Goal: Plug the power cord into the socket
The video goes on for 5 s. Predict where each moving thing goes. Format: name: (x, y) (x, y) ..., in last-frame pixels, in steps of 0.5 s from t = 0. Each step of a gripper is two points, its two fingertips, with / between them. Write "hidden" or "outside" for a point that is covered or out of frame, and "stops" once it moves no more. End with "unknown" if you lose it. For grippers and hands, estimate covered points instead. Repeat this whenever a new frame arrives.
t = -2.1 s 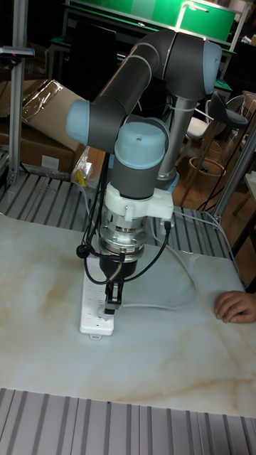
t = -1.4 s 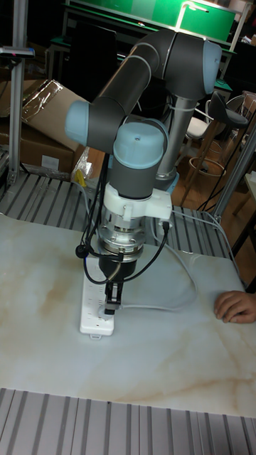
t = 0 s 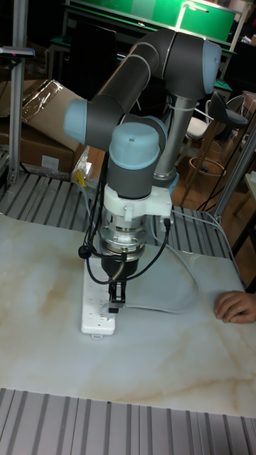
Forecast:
grey power cord plug: (110, 310) (111, 311) (111, 311) (112, 312) (110, 313) (105, 313) (102, 312) stops
white power strip: (99, 297) (99, 297) (99, 296) (99, 296) (98, 296) (95, 296) (92, 296) stops
black two-finger gripper: (113, 313)/(114, 306) (113, 313)/(114, 307) (114, 314)/(114, 308) (114, 315)/(114, 308) (113, 317)/(112, 310) (102, 312)/(102, 303) (91, 299)/(94, 289) (79, 271)/(88, 263) (98, 271)/(106, 271) (100, 281)/(106, 282) (102, 292)/(106, 292)

